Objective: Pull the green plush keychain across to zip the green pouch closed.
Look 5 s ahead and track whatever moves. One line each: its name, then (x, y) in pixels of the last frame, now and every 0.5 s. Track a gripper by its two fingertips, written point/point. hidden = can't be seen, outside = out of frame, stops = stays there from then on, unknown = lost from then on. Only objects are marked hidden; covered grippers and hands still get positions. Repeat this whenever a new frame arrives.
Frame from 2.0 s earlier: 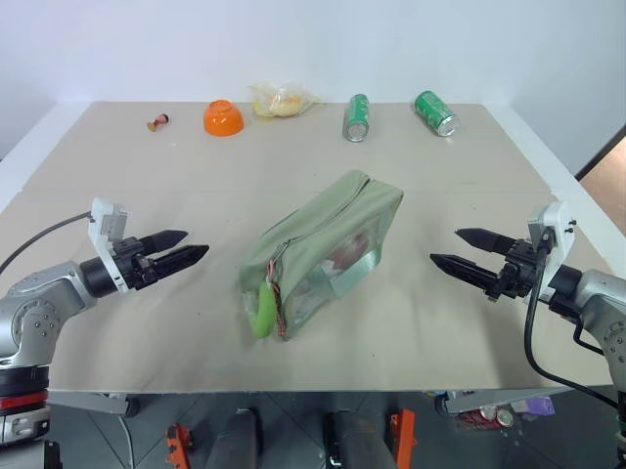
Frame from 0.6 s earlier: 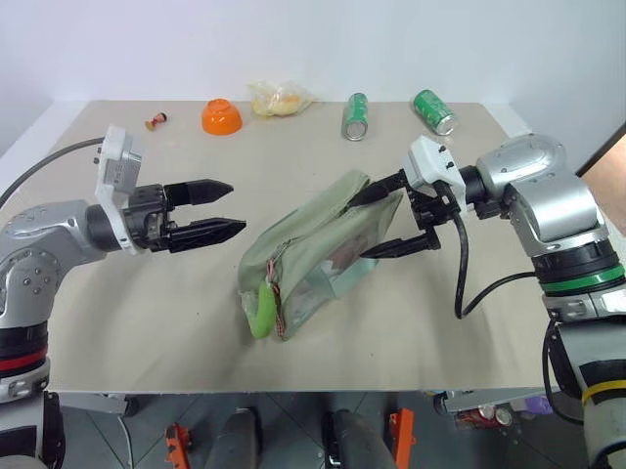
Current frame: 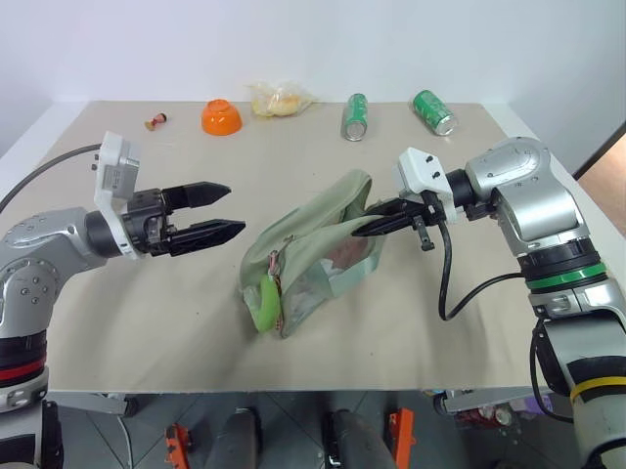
green pouch with clear window: (313, 253) (331, 206) (321, 211) (322, 209) stops
green plush keychain: (269, 302) (240, 198) (241, 197) (237, 197) (233, 198) (231, 198) (231, 197) (231, 199) (229, 198) (229, 194) (229, 188)
left gripper: (232, 190)/(246, 225) (197, 154)/(214, 181) (195, 151)/(212, 177) (213, 186)/(230, 213) (215, 185)/(232, 214) (223, 166)/(241, 196) (234, 158)/(251, 187) (216, 167)/(236, 185) (211, 187)/(234, 199) (217, 188)/(234, 195) (226, 183)/(230, 187)
right gripper: (358, 217)/(351, 234) (376, 178)/(358, 198) (359, 184)/(343, 202) (356, 167)/(347, 203) (399, 166)/(389, 204) (403, 182)/(393, 206) (388, 197)/(382, 203) stops

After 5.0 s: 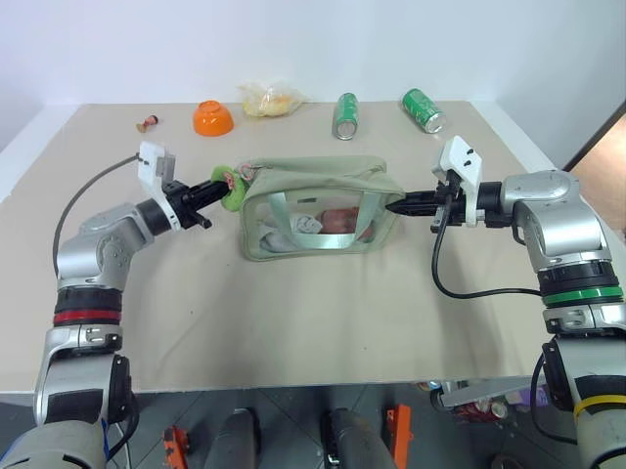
green plush keychain: (229, 188) (262, 142) (293, 153) (296, 167) (300, 162) (299, 163) (297, 164) (297, 167) (297, 166) (302, 168) (303, 165)
left gripper: (226, 183)/(230, 187) (259, 132)/(263, 137) (292, 121)/(296, 150) (298, 118)/(297, 167) (292, 104)/(301, 151) (258, 130)/(272, 165) (224, 156)/(243, 179) (231, 191)/(251, 215) (242, 196)/(257, 212) (250, 204)/(256, 210) (251, 205)/(256, 208)
right gripper: (390, 201)/(385, 207) (390, 201)/(384, 206) (390, 201)/(384, 206) (388, 201)/(382, 206) (386, 201)/(380, 206) (384, 204)/(378, 209) (382, 207)/(376, 212) (382, 208)/(375, 214) (381, 208)/(376, 214) (382, 208)/(376, 216) (413, 173)/(396, 200)

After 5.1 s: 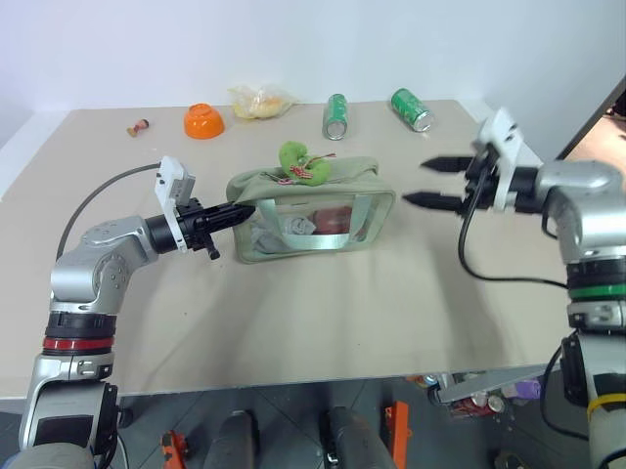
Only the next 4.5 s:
green pouch with clear window: (309, 209) (311, 209) (312, 209) (312, 209) (314, 208) (319, 208) (321, 211) (320, 220) (314, 215) (315, 213)
green plush keychain: (303, 164) (304, 163) (305, 163) (303, 161) (320, 146) (380, 132) (427, 164) (419, 223) (422, 214) (390, 226)
left gripper: (251, 205)/(256, 208) (252, 204)/(256, 208) (252, 204)/(257, 207) (253, 204)/(257, 207) (255, 204)/(260, 207) (258, 204)/(263, 208) (260, 206)/(265, 210) (261, 212)/(266, 215) (251, 211)/(257, 214) (240, 209)/(252, 221)
right gripper: (421, 164)/(401, 196) (325, 117)/(304, 152) (296, 130)/(278, 166) (295, 149)/(279, 174) (308, 149)/(303, 156) (368, 138)/(363, 143) (416, 166)/(411, 171) (408, 220)/(404, 224) (423, 209)/(406, 225) (441, 188)/(429, 211)

